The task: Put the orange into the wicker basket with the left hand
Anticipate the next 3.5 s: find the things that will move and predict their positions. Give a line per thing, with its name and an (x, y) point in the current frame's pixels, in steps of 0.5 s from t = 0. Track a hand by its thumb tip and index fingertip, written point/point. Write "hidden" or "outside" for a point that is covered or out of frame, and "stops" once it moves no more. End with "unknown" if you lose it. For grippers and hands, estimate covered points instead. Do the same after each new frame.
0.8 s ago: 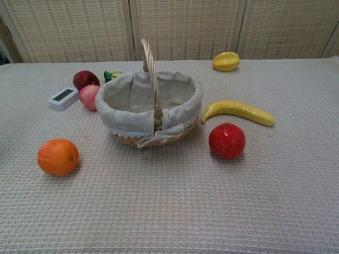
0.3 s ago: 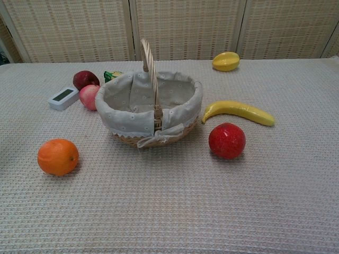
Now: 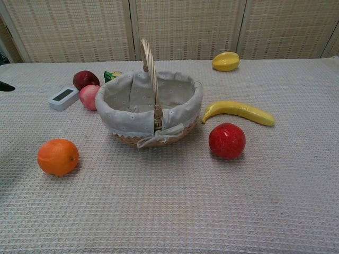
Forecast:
orange: (58, 157) (58, 157) (61, 150) (61, 136) (10, 52) (91, 68) (136, 90) (173, 108)
left robot hand: (0, 143)/(15, 89) (37, 166)/(67, 117) (57, 168)/(82, 125) (61, 152)/(78, 121) (14, 72)/(22, 33) (94, 86)/(106, 52) (83, 85)/(97, 43) (74, 85)/(89, 36)

